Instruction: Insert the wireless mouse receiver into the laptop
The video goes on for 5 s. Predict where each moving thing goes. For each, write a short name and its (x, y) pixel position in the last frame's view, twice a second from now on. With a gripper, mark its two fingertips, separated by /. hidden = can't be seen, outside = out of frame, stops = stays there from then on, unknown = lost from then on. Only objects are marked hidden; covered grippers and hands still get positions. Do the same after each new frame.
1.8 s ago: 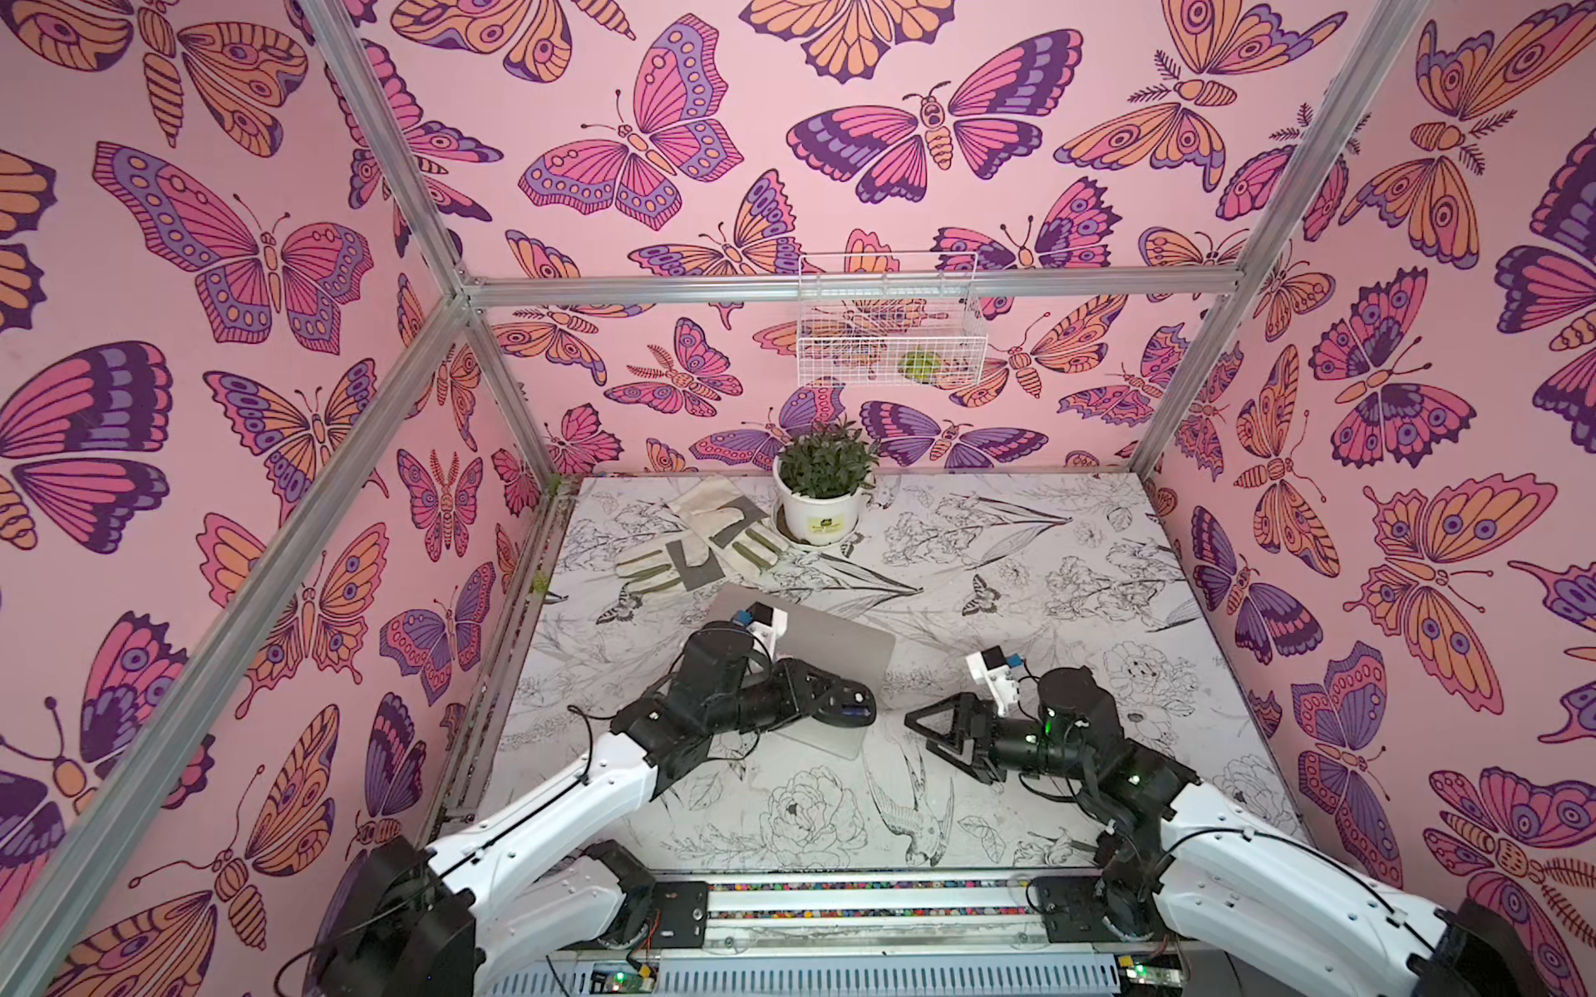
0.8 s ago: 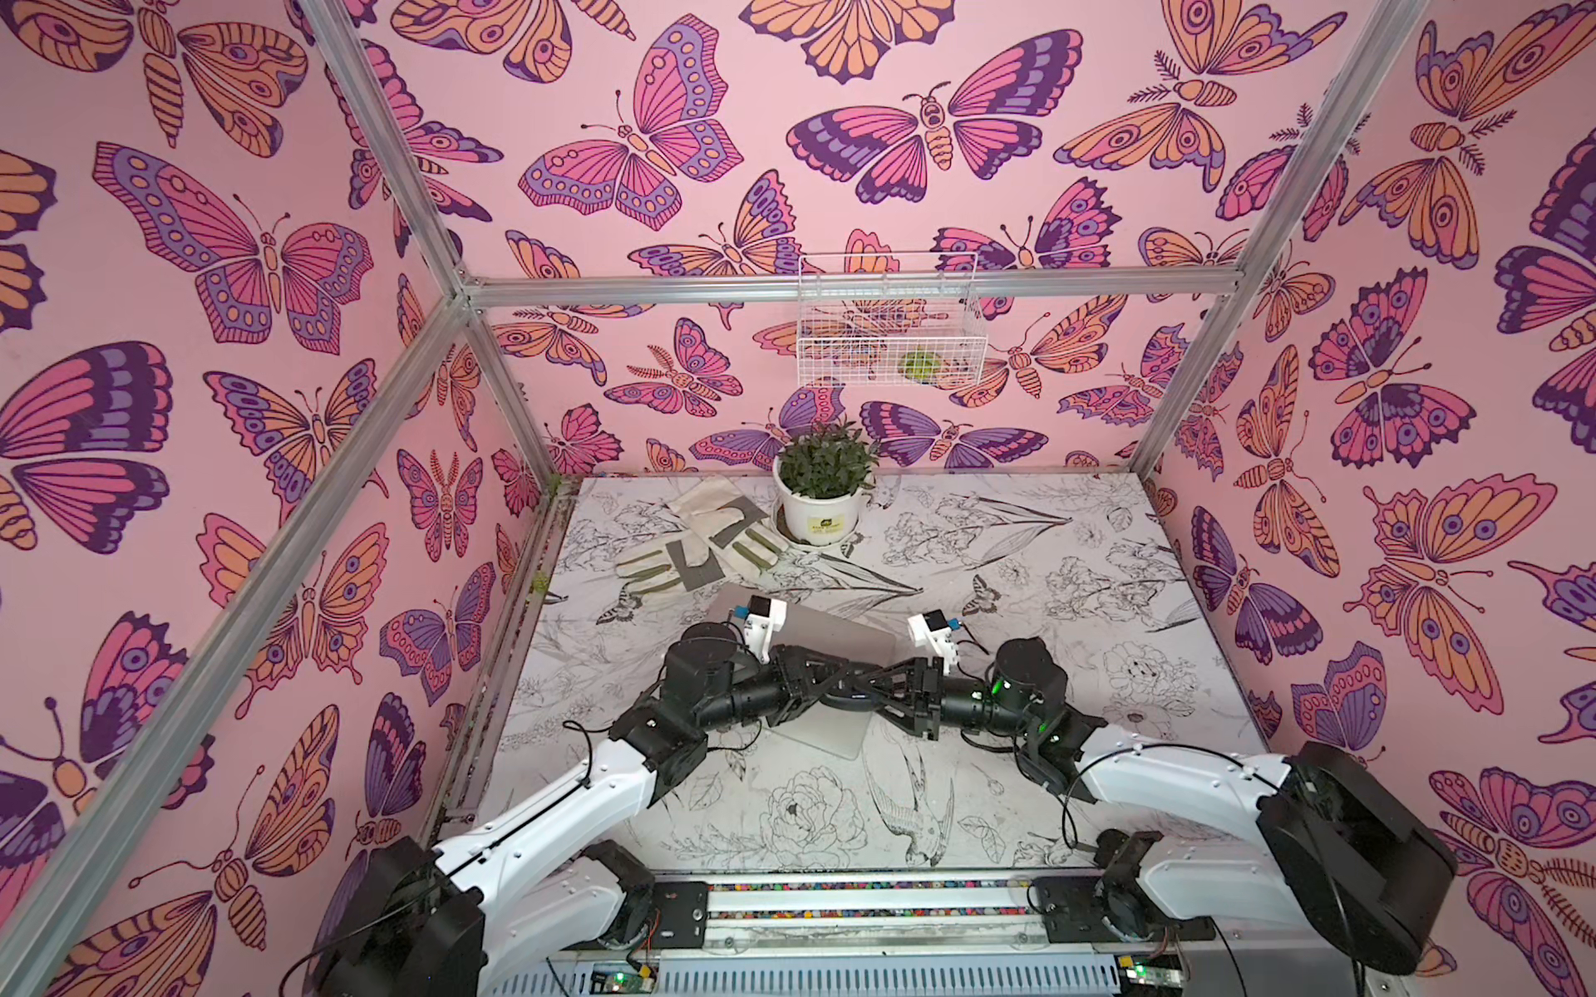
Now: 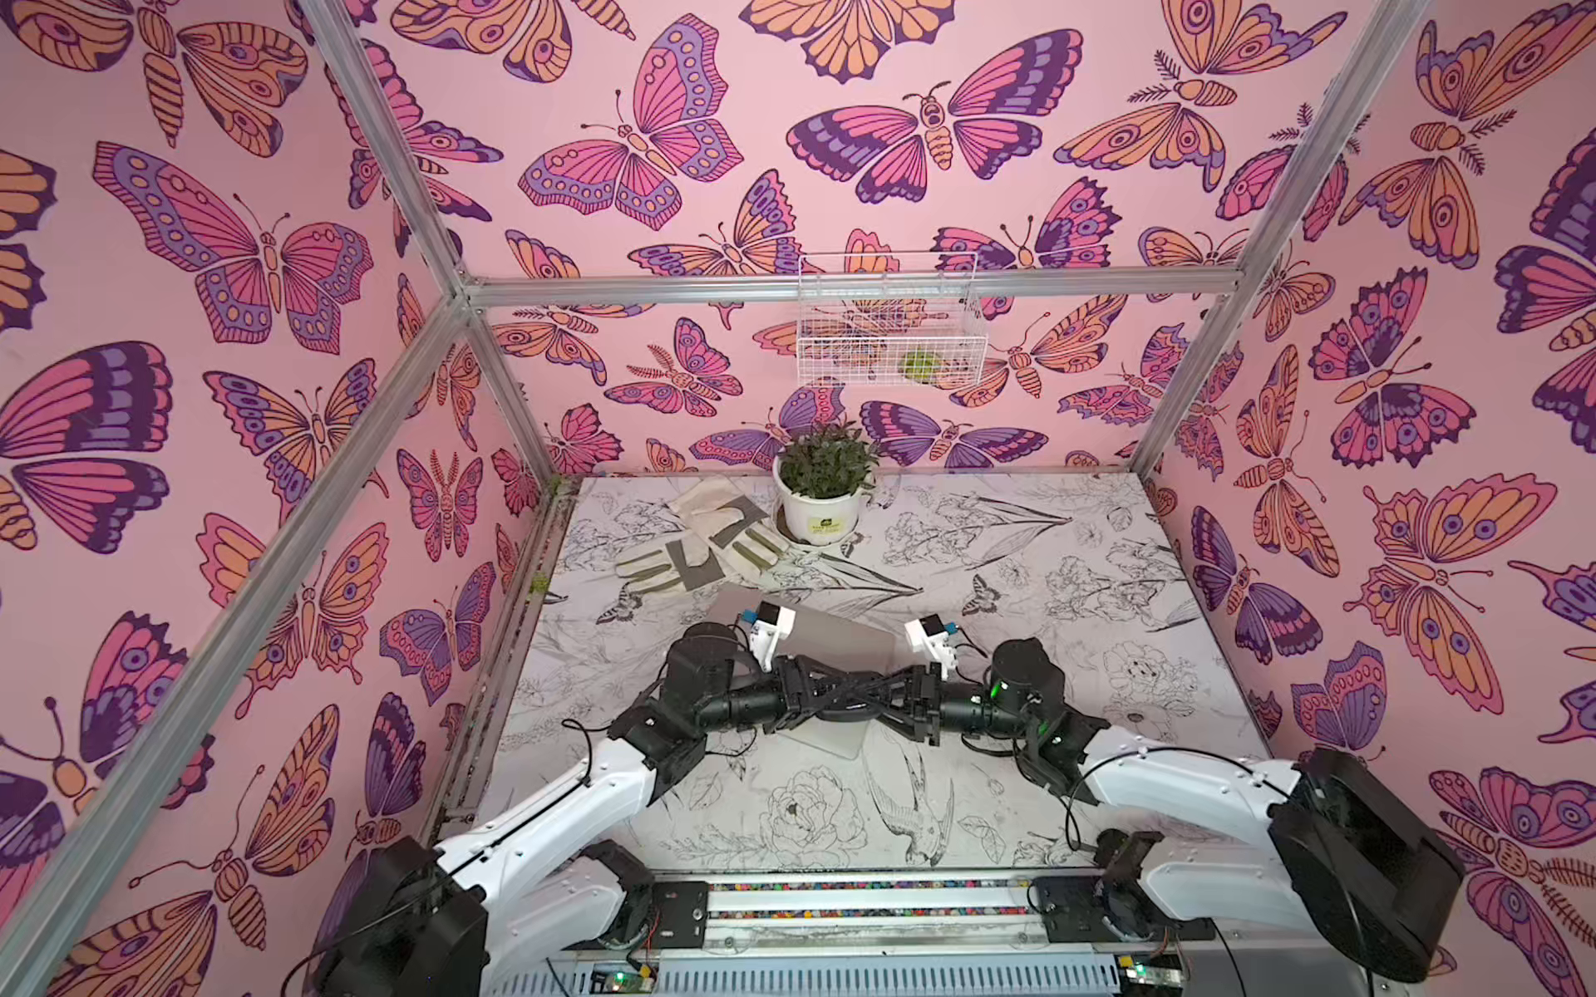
black wireless mouse: (843, 695) (850, 701) (837, 737) (807, 790) stops
robot's left gripper: (843, 693)/(854, 684) (847, 692)/(854, 685) (833, 712)/(841, 706) (795, 795)/(806, 789) stops
robot's right gripper: (855, 693)/(858, 703) (856, 690)/(860, 705) (885, 690)/(899, 713) (867, 745)/(906, 767) (817, 766)/(852, 789) (806, 771)/(840, 794) (802, 770)/(835, 792) (800, 770)/(833, 792) (797, 767)/(829, 789) (812, 772)/(853, 790) (799, 772)/(840, 789)

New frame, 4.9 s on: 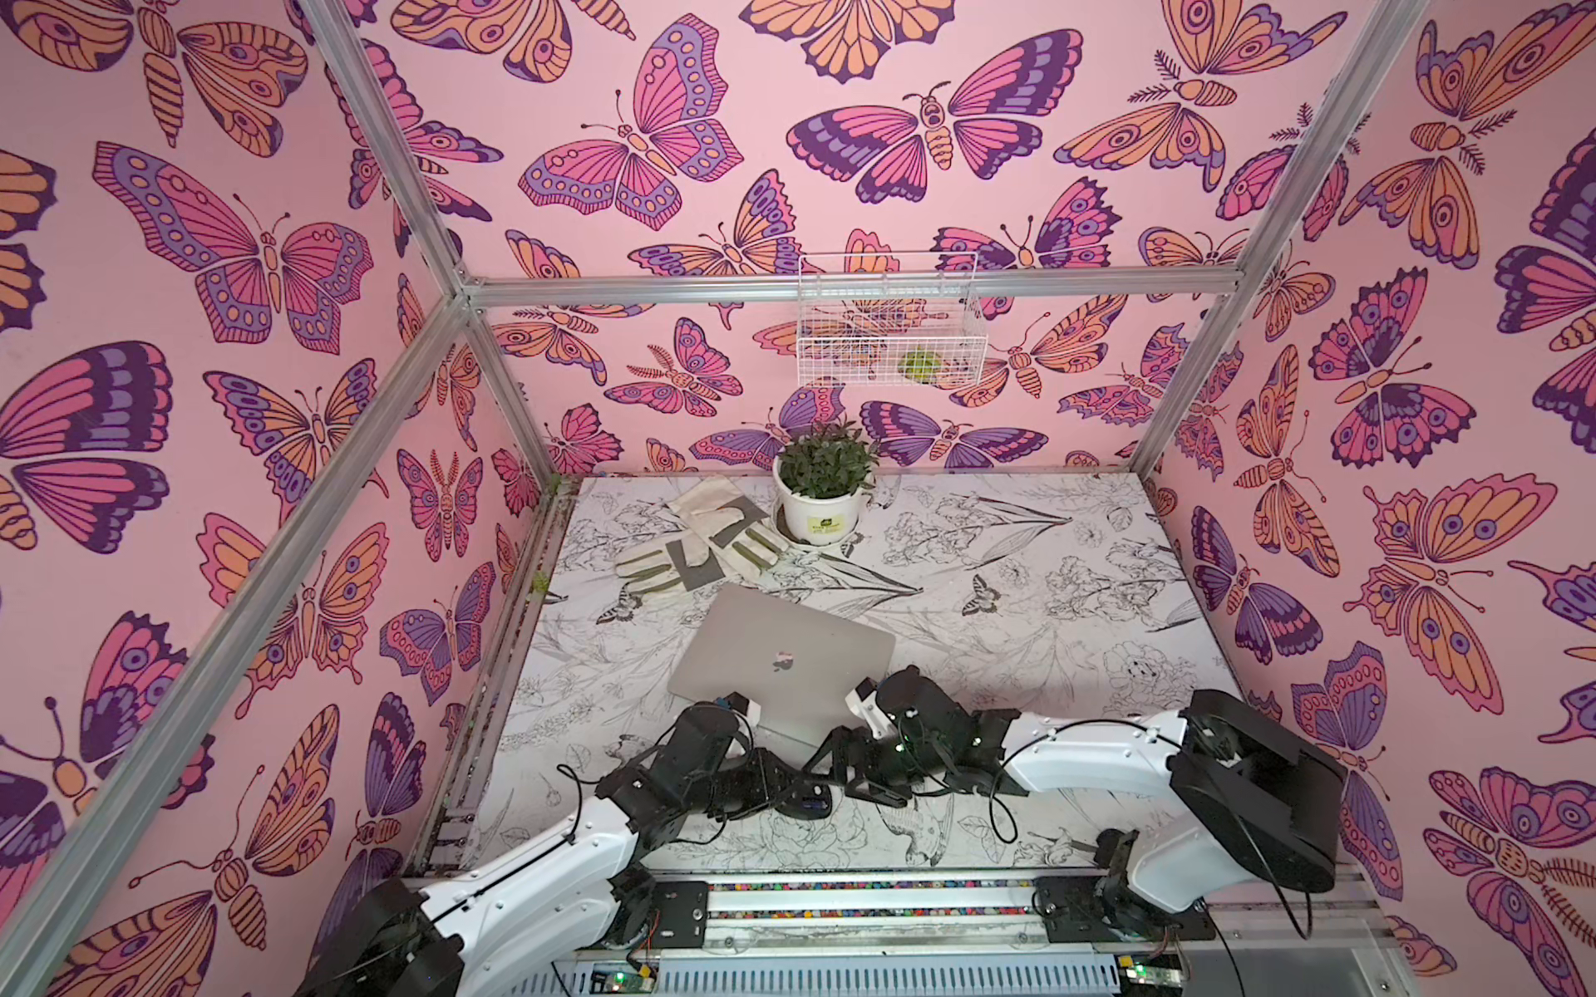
robot's right gripper: (803, 775)/(844, 792) (792, 773)/(832, 790) (789, 772)/(828, 790) (790, 773)/(829, 790) (786, 769)/(824, 785) (787, 768)/(823, 787) (792, 766)/(822, 787) (797, 766)/(824, 787) (799, 760)/(824, 782) (811, 719)/(828, 737) (804, 766)/(834, 787)

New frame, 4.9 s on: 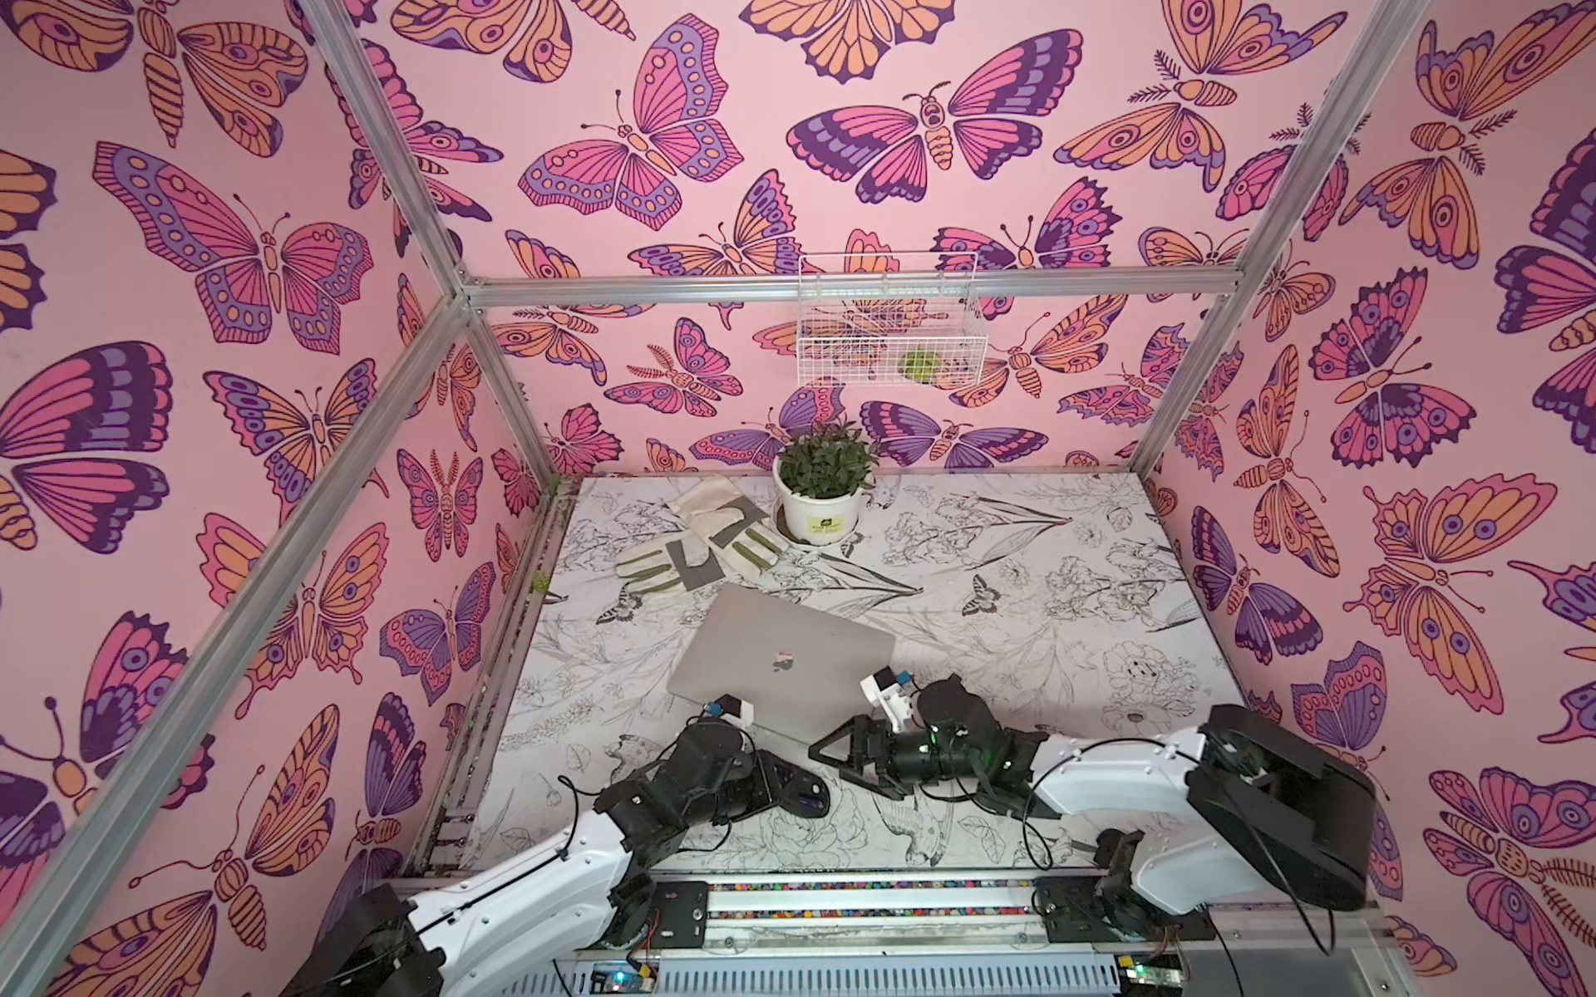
robot's left gripper: (786, 781)/(797, 775) (785, 780)/(796, 775) (785, 780)/(796, 775) (785, 780)/(796, 775) (785, 780)/(796, 775) (779, 773)/(790, 768) (778, 774)/(789, 768) (777, 775)/(788, 769) (779, 779)/(790, 774) (774, 783)/(785, 777) (804, 749)/(816, 745)
robot's right gripper: (811, 754)/(840, 774) (800, 774)/(830, 798) (799, 766)/(832, 782) (798, 775)/(834, 791) (791, 771)/(824, 788) (789, 763)/(817, 784) (790, 757)/(817, 781) (791, 753)/(817, 777) (787, 724)/(805, 745) (831, 739)/(865, 752) (846, 795)/(884, 778)

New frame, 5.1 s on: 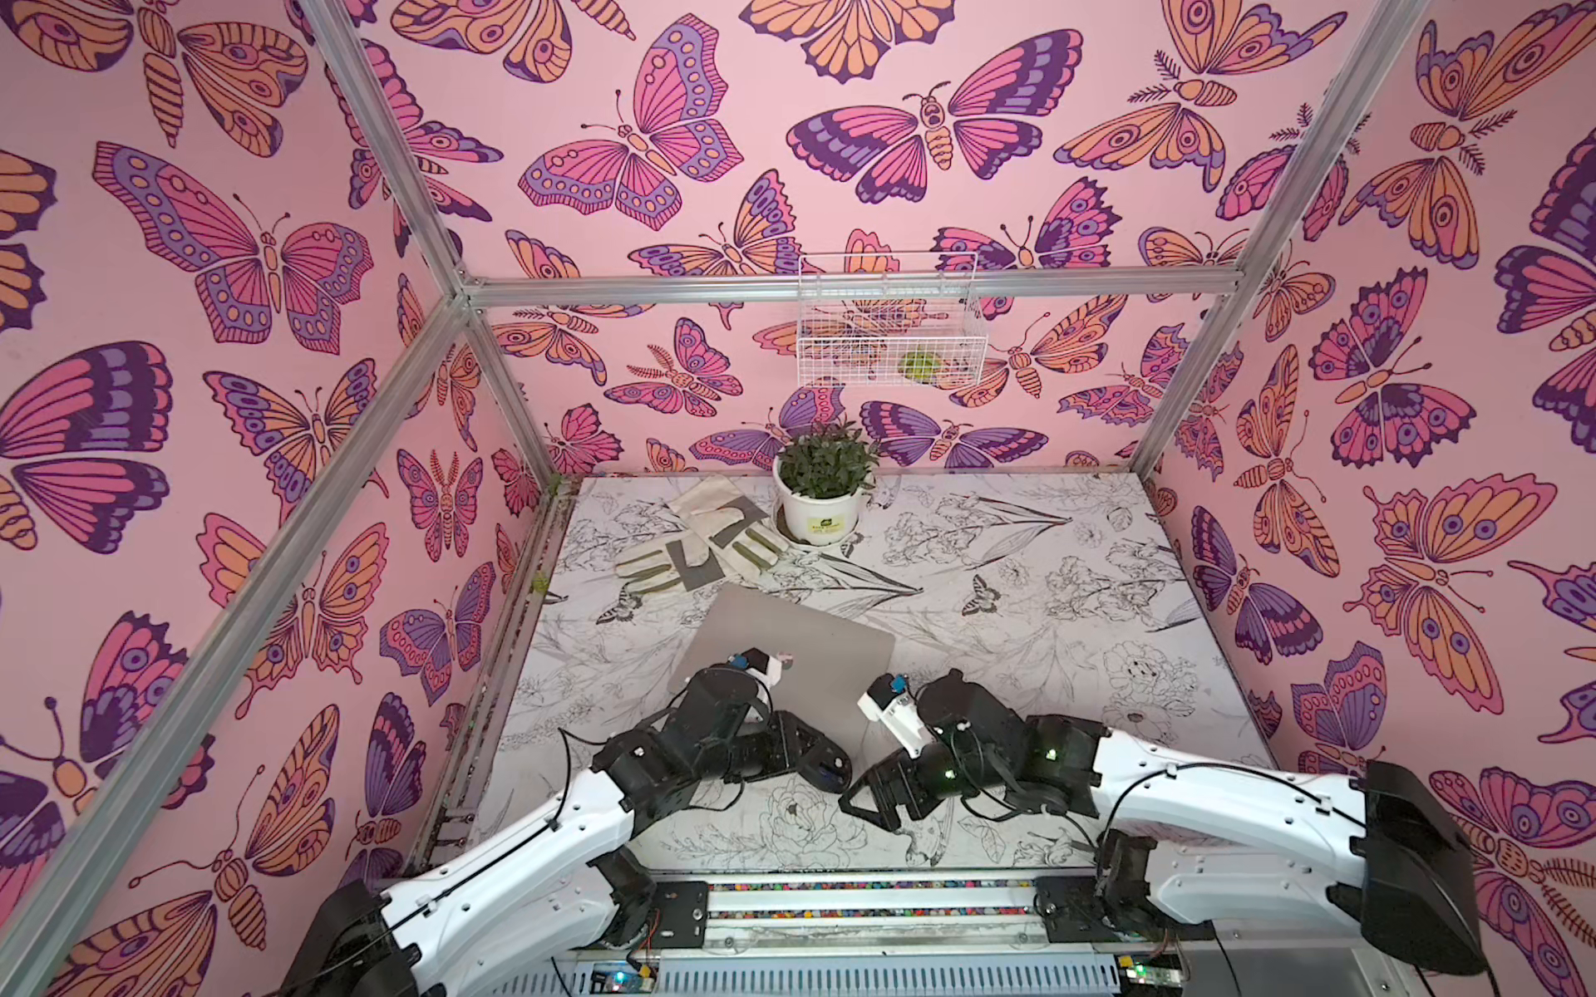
black wireless mouse: (818, 758) (838, 768) (845, 765) (848, 760) (848, 760) (848, 761) (841, 766) (807, 781) (793, 788) stops
robot's left gripper: (811, 744)/(823, 741) (834, 750)/(845, 748) (844, 750)/(854, 749) (844, 765)/(861, 763) (848, 769)/(865, 767) (853, 770)/(861, 768) (836, 767)/(847, 766) (794, 797)/(805, 791) stops
robot's right gripper: (841, 805)/(880, 777) (835, 818)/(872, 760) (837, 802)/(862, 758) (842, 795)/(864, 756) (846, 801)/(866, 759) (848, 802)/(867, 759) (881, 782)/(924, 725) (891, 737)/(938, 761) (830, 742)/(870, 781) (806, 747)/(844, 784) (791, 744)/(823, 779)

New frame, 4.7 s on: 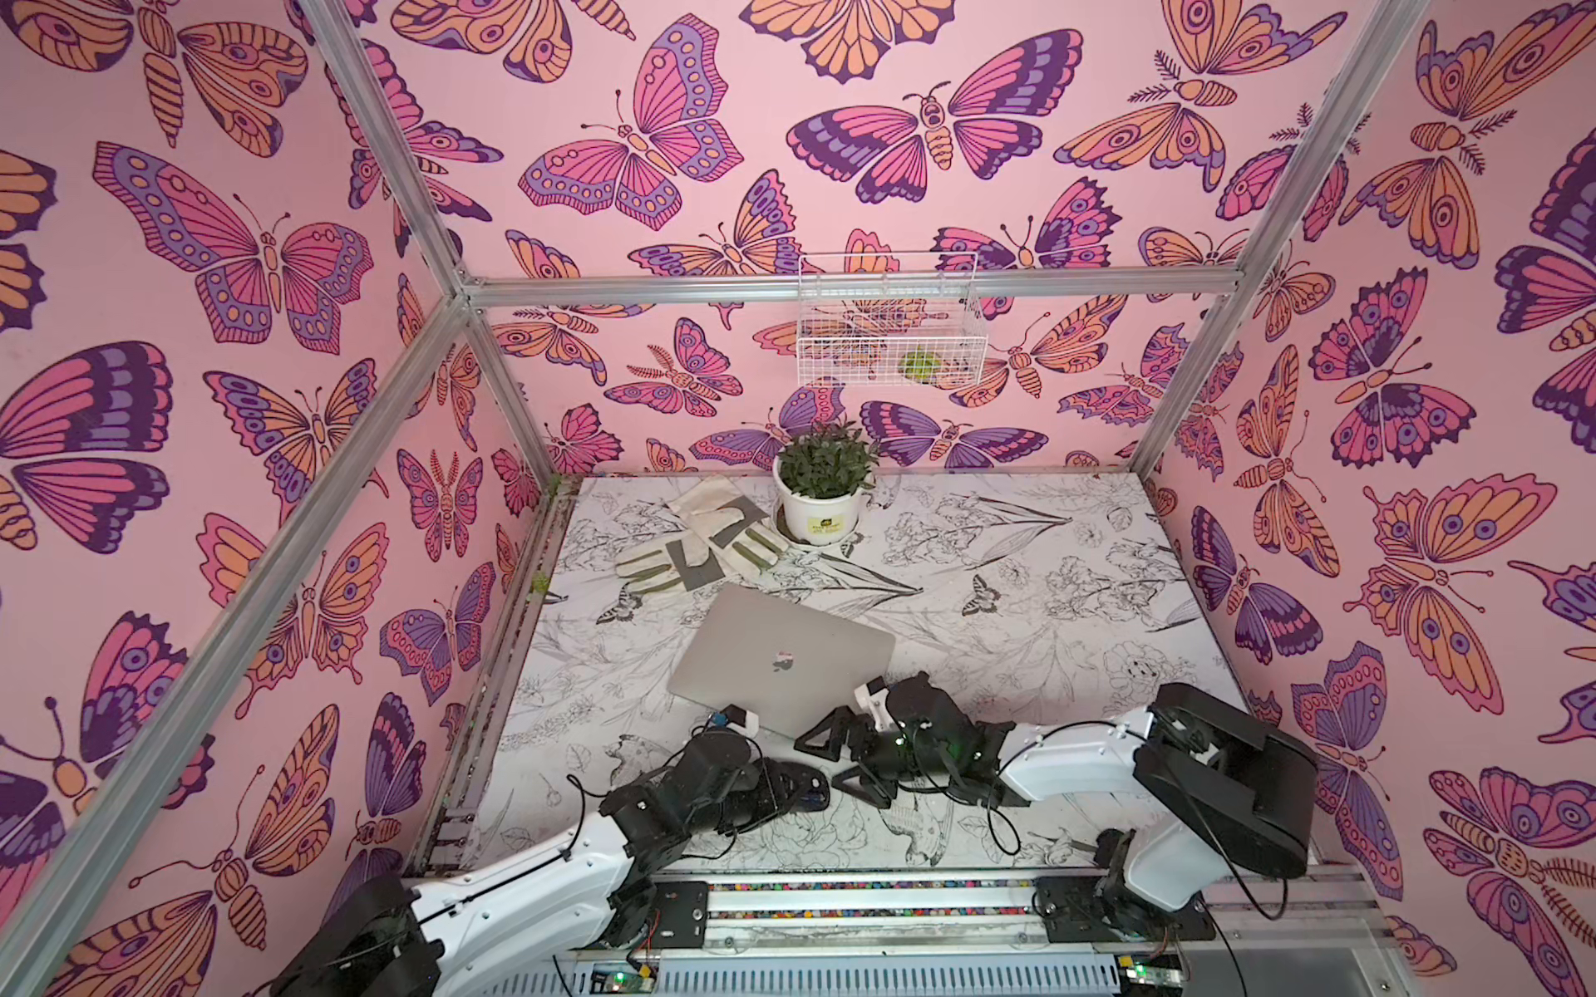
robot's right gripper: (797, 746)/(832, 782) (790, 742)/(821, 777) (790, 735)/(815, 767) (790, 736)/(814, 764) (785, 726)/(796, 747) (802, 742)/(825, 757) (794, 768)/(826, 784) (789, 764)/(818, 781) stops

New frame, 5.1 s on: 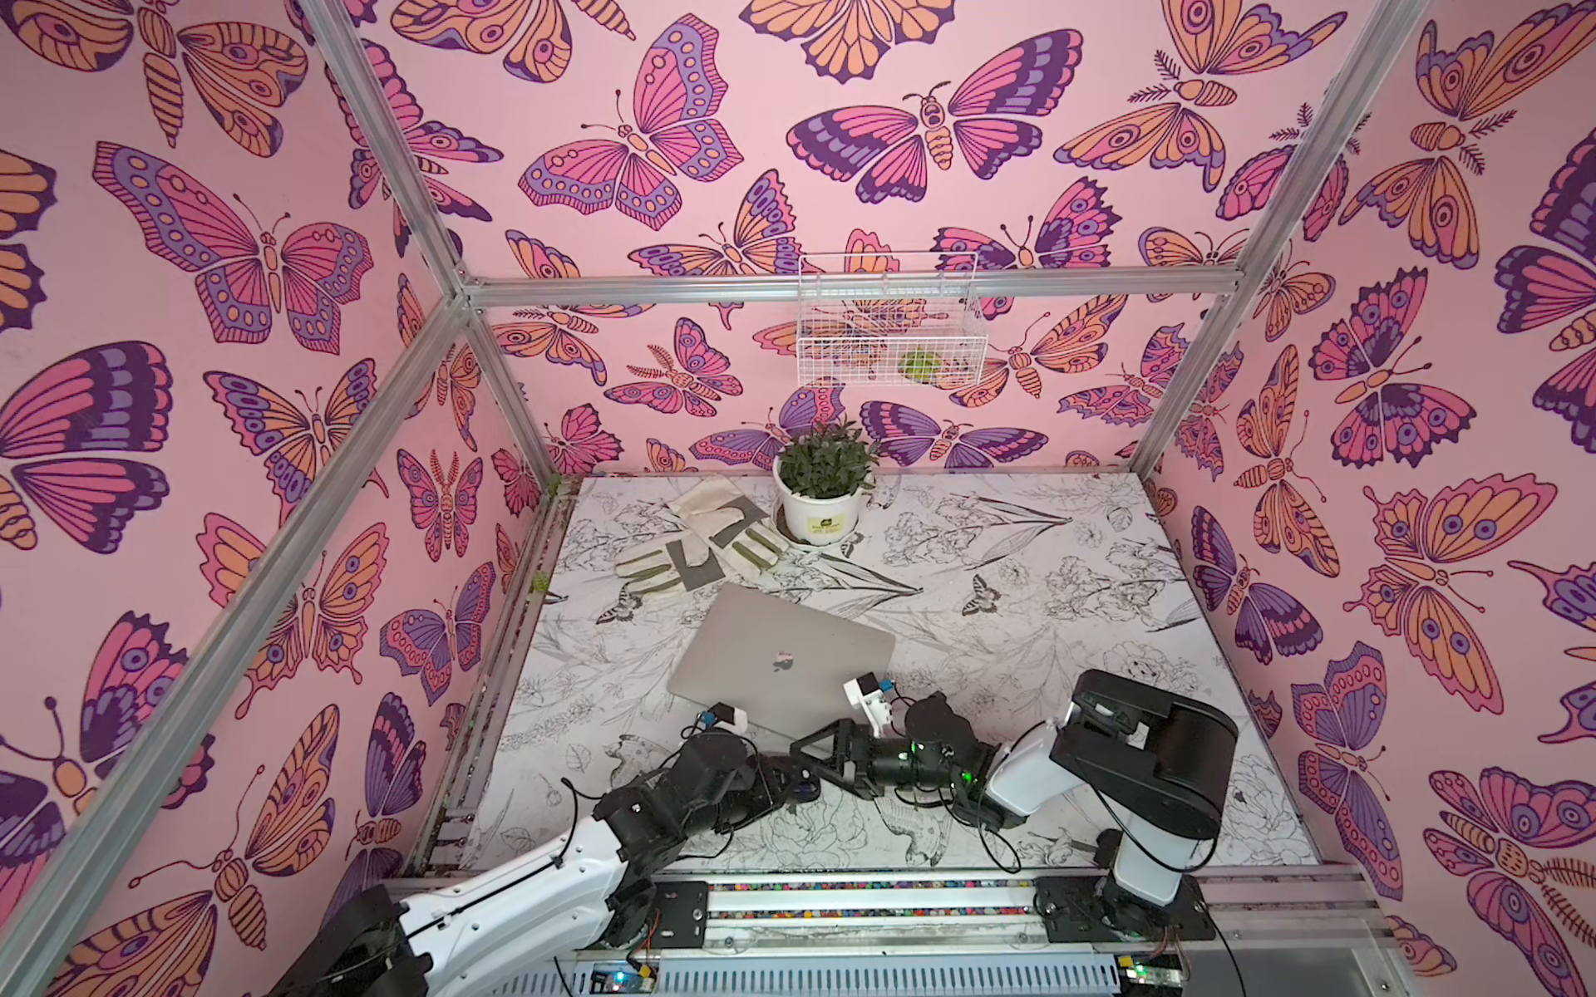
closed silver laptop: (783, 668) (783, 668) (783, 668) (783, 668) (783, 668) (783, 668) (783, 668) (783, 668) (787, 653) (803, 651) (806, 643)
robot's left gripper: (784, 786)/(796, 780) (784, 785)/(796, 778) (784, 788)/(795, 782) (772, 798)/(796, 789) (753, 792)/(805, 774) (678, 683)/(741, 653) (661, 668)/(717, 644) (686, 654)/(731, 636) (692, 650)/(726, 638) (714, 651)/(747, 640) (713, 630)/(772, 621)
robot's right gripper: (791, 752)/(812, 772) (793, 745)/(813, 765) (813, 720)/(817, 733) (866, 722)/(911, 725) (878, 742)/(931, 746) (875, 712)/(931, 726) (843, 712)/(893, 730) (831, 701)/(875, 722) (826, 686)/(855, 708) (838, 695)/(851, 705) (841, 675)/(849, 680)

